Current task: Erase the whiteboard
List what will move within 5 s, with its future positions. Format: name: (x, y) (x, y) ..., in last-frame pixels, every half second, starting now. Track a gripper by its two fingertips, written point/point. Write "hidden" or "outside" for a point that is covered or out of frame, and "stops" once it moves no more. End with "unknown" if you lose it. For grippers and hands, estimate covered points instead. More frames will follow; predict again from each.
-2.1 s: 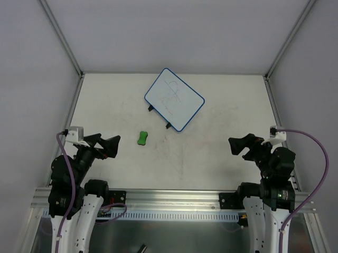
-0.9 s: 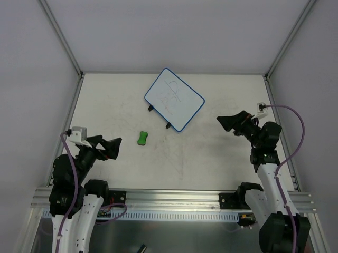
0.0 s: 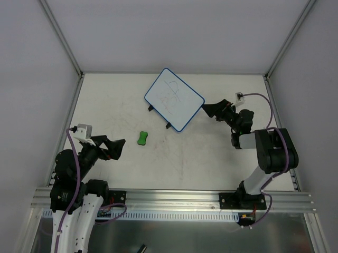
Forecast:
left gripper: (125, 140)/(106, 136) (125, 140)/(106, 136) (125, 140)/(106, 135) (128, 137)/(110, 131) (133, 133)/(119, 122) (139, 130)/(129, 113) (141, 132)/(138, 112) (144, 134)/(148, 114) (146, 135)/(151, 117) stops
right gripper: (202, 106)/(223, 100) (199, 100)/(220, 94) (197, 99)/(218, 93) (196, 101)/(215, 95) (196, 101)/(214, 96) (196, 102)/(212, 98) stops

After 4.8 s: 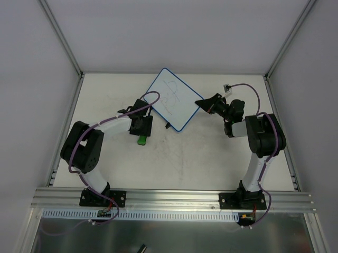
green bone-shaped eraser: (143, 138) (143, 138) (142, 138) (142, 139) (142, 139) (143, 137) (143, 135) (146, 91) (155, 79) stops
left gripper: (147, 136)/(151, 118) (146, 136)/(150, 119) (145, 137)/(149, 120) (145, 137)/(149, 120) (145, 137)/(148, 120) (144, 136)/(148, 119) (144, 134)/(148, 117) (147, 90)/(143, 74) (156, 78)/(149, 63) (156, 80)/(151, 66) (157, 80)/(152, 66)

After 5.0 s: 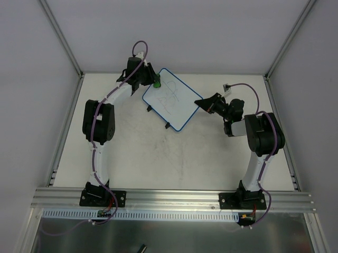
green bone-shaped eraser: (157, 81) (156, 81) (157, 80) (161, 78) (173, 79) (171, 80) (156, 83) (162, 84) (174, 88) (172, 89) (159, 91)
left gripper: (157, 80)/(152, 66) (156, 80)/(152, 66) (157, 79)/(152, 66) (161, 78)/(158, 64) (173, 81)/(171, 66) (170, 82)/(168, 67) (155, 84)/(153, 69) (161, 86)/(160, 70) (172, 91)/(173, 76) (170, 92)/(171, 76) (158, 92)/(154, 77)

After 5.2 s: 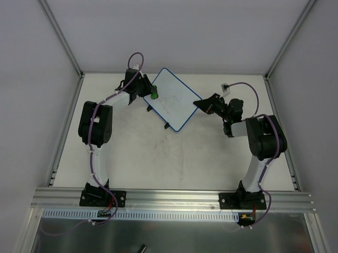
green bone-shaped eraser: (154, 92) (163, 92) (175, 95) (187, 99) (184, 98) (163, 96) (151, 97) (152, 98) (166, 101) (180, 104) (189, 107)
left gripper: (153, 92)/(147, 78) (161, 94)/(159, 79) (173, 98)/(174, 83) (186, 106)/(191, 92) (183, 104)/(188, 90) (162, 98)/(162, 82) (149, 98)/(144, 84) (150, 99)/(145, 85) (165, 103)/(164, 90) (180, 110)/(183, 96) (186, 114)/(191, 100)

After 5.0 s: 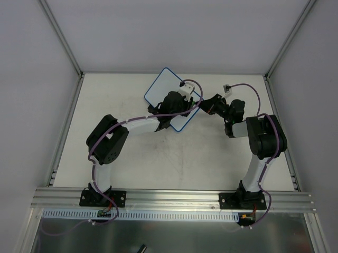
green bone-shaped eraser: (189, 108) (187, 108) (170, 104) (167, 104) (165, 106) (163, 108) (165, 110) (167, 111) (174, 110) (186, 116) (188, 120)
left gripper: (186, 114)/(192, 100) (186, 113)/(190, 99) (169, 108)/(168, 95) (165, 106)/(161, 94) (163, 108)/(159, 96) (162, 110)/(158, 98) (164, 113)/(161, 100) (166, 114)/(165, 101) (173, 113)/(171, 101) (183, 119)/(185, 108) (185, 124)/(186, 112)

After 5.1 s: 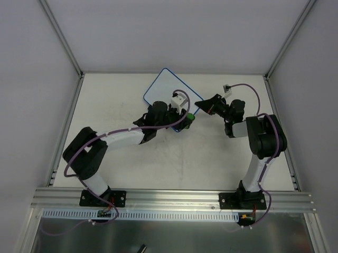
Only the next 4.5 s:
green bone-shaped eraser: (189, 121) (152, 127) (137, 137) (137, 141) stops
left gripper: (186, 125)/(186, 113) (151, 129)/(151, 113) (137, 137)/(138, 118) (138, 140)/(139, 120) (140, 139)/(138, 118) (139, 136)/(135, 115) (137, 137)/(133, 116) (134, 139)/(127, 119) (131, 141)/(122, 123) (129, 143)/(120, 125)
right gripper: (195, 103)/(211, 99) (194, 103)/(210, 99) (194, 103)/(210, 99) (194, 103)/(210, 99) (194, 104)/(210, 98) (192, 104)/(211, 96) (193, 107)/(214, 98) (202, 117)/(222, 109) (211, 128)/(229, 121) (215, 135)/(232, 129)

